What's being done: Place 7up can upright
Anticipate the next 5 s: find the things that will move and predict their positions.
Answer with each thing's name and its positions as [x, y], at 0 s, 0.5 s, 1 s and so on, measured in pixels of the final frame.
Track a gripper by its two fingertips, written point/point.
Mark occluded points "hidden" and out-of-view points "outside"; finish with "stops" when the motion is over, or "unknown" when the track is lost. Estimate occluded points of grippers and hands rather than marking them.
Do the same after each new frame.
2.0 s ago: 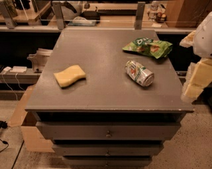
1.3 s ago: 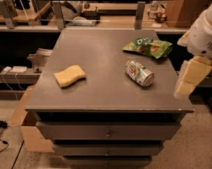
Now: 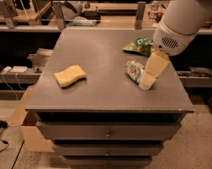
silver and green 7up can: [139, 73] [139, 73] [139, 73] [139, 73] [139, 73] [139, 73] [139, 73] [140, 73] [139, 68] [138, 61] [133, 53]
robot gripper with yellow fingers: [144, 87]/[156, 43] [128, 78]/[145, 44] [118, 74]/[141, 47] [113, 74]/[139, 51] [114, 76]/[141, 55] [116, 77]/[142, 59] [123, 79]/[141, 65] [126, 77]/[140, 66] [125, 70]/[138, 60] [123, 61]/[135, 51] [119, 52]/[129, 43]

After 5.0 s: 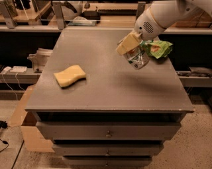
silver and green 7up can: [133, 53] [129, 49] [125, 44] [123, 44] [126, 47] [129, 50] [132, 53] [134, 58] [134, 62] [134, 64] [135, 65]
robot gripper with yellow fingers: [119, 52]/[129, 43] [116, 48]/[124, 37] [114, 44]/[120, 31] [113, 44]/[119, 31] [116, 47]/[122, 34] [120, 50]/[125, 37] [124, 52]/[128, 40] [125, 57]/[129, 45] [126, 61]/[130, 49] [126, 62]/[131, 51] [126, 64]/[132, 51]

